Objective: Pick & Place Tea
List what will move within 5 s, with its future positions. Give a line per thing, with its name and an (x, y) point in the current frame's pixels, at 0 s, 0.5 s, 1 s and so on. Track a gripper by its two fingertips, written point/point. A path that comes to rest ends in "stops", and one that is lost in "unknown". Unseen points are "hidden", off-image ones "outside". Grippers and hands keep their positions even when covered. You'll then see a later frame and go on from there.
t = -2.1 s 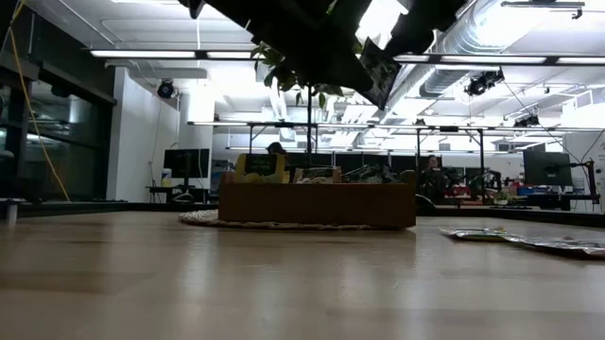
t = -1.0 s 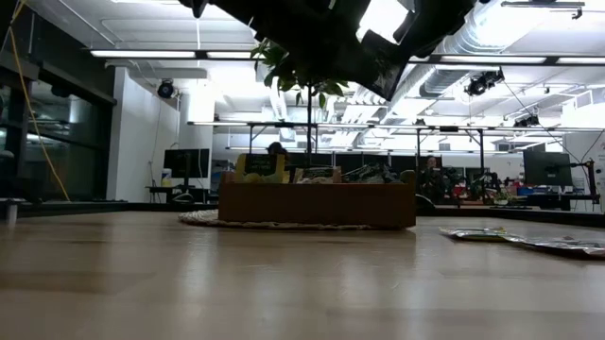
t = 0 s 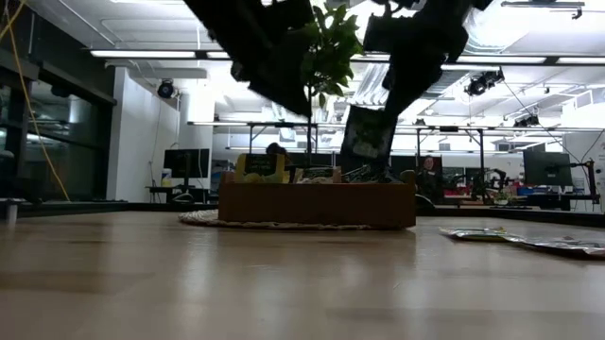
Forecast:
dark green tea packet: (367, 140) (378, 170) (382, 190) (382, 193) (382, 193) (382, 193) (382, 193) (382, 193) (382, 193) hidden hidden
robot's left gripper: (304, 99)/(312, 100) (283, 57)/(292, 56) (283, 57)/(292, 56) (282, 61)/(291, 59) (310, 52)/(319, 44) (399, 55)/(402, 50) (506, 74)/(506, 74) (500, 125)/(500, 125) (485, 172)/(485, 172) (477, 205)/(477, 205) (473, 208)/(473, 208)
robot's right gripper: (382, 122)/(382, 122) (391, 155)/(391, 155) (390, 175)/(390, 175) (391, 167)/(391, 167) (412, 125)/(411, 134) (478, 123)/(475, 132) (505, 169)/(503, 180) (498, 170)/(498, 179) (485, 162)/(487, 173) (482, 162)/(486, 173) (492, 182)/(496, 192)

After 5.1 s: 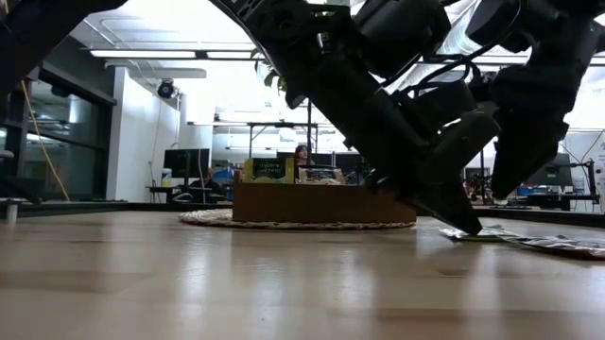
yellow tea packet: (479, 233) (476, 233) (475, 234) (480, 235) (487, 235) (489, 233) (475, 222) (427, 144) (366, 140) (304, 136) (268, 141)
robot's left gripper: (473, 209)/(473, 209) (468, 212)/(468, 212) (469, 214)/(469, 214) (469, 215)/(469, 215) (469, 209)/(469, 209) (448, 156)/(460, 150) (412, 102)/(418, 95) (321, 82)/(323, 78) (252, 71)/(253, 66) (227, 76)/(227, 71) (201, 56)/(200, 50)
robot's right gripper: (492, 191)/(495, 198) (492, 220)/(491, 223) (492, 240)/(488, 243) (491, 243)/(491, 244) (498, 242)/(498, 242) (495, 242)/(495, 242) (480, 213)/(480, 213) (444, 120)/(444, 120) (375, 53)/(375, 53) (299, 86)/(299, 86) (282, 113)/(282, 113)

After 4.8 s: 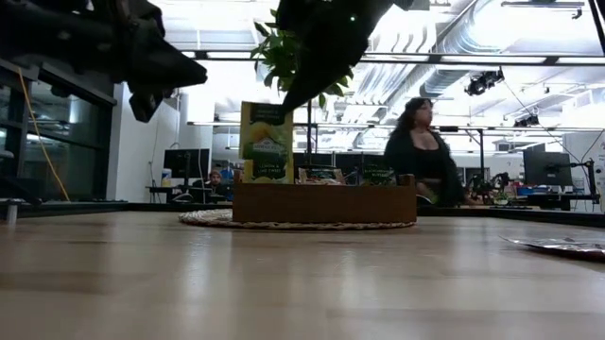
yellow tea packet: (268, 134) (268, 151) (268, 169) (268, 177) (268, 180) stops
robot's left gripper: (209, 62)/(208, 57) (194, 60)/(193, 54) (192, 56)/(191, 50) (192, 58)/(190, 51) (190, 63)/(189, 57) (198, 67)/(196, 60) (221, 67)/(220, 60) (224, 63)/(222, 56) (223, 63)/(221, 56) (220, 72)/(218, 65) (217, 78)/(216, 71)
robot's right gripper: (282, 108)/(282, 108) (284, 131)/(284, 131) (281, 139)/(281, 139) (280, 148)/(280, 148) (281, 142)/(284, 143) (349, 121)/(348, 123) (459, 98)/(459, 98) (602, 118)/(602, 118) outside outside outside

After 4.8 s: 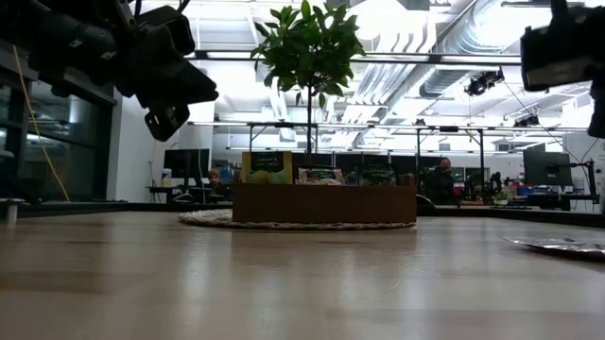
pink tea packet: (565, 246) (567, 246) (503, 249) (375, 249) (312, 244) (263, 241) (250, 239) (245, 236) (250, 225) (282, 177) (315, 128)
robot's left gripper: (218, 75)/(217, 68) (216, 81)/(214, 74) (198, 117)/(197, 111) (185, 163)/(185, 158) (178, 193)/(178, 165) (204, 219)/(210, 188) (214, 241)/(224, 212) (209, 243)/(214, 228) (210, 236)/(211, 236) (215, 204)/(215, 204) (294, 86)/(294, 86)
robot's right gripper: outside outside (532, 258)/(532, 258) (409, 280)/(409, 280) (336, 247)/(336, 247) (294, 261)/(294, 261) (283, 254)/(283, 254) (280, 252)/(280, 252) (279, 236)/(279, 236) (352, 102)/(352, 102) (482, 119)/(482, 119)

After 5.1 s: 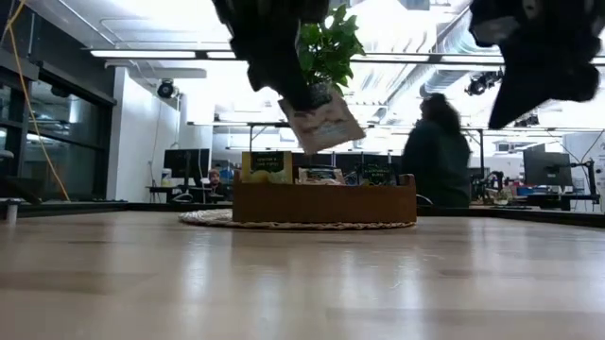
pink tea packet: (321, 118) (321, 146) (321, 164) (327, 177) (320, 187) stops
robot's left gripper: (308, 87)/(308, 87) (316, 109)/(316, 109) (314, 132)/(314, 132) (315, 135)/(315, 135) (311, 161)/(311, 161) (319, 133)/(320, 130) (301, 108)/(302, 102) (280, 81)/(283, 67) (204, 82)/(207, 65) (165, 90)/(164, 71) (160, 103)/(158, 85)
robot's right gripper: (492, 127)/(492, 127) (498, 149)/(498, 149) (497, 150)/(497, 150) (503, 153)/(503, 153) (507, 156)/(507, 156) (509, 157)/(509, 157) (509, 154)/(509, 154) (517, 116)/(517, 116) (501, 92)/(501, 92) (455, 52)/(455, 52) (451, 67)/(451, 67)

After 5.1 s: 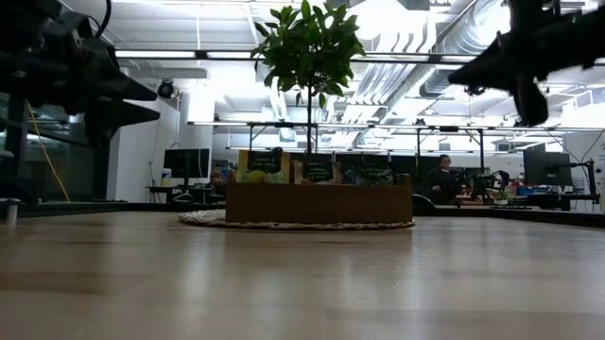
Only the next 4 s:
robot's right gripper: (449, 76)/(449, 76) (432, 92)/(432, 92) (461, 84)/(461, 84) (466, 99)/(466, 99) (468, 104)/(468, 104) (467, 109)/(467, 110) stops

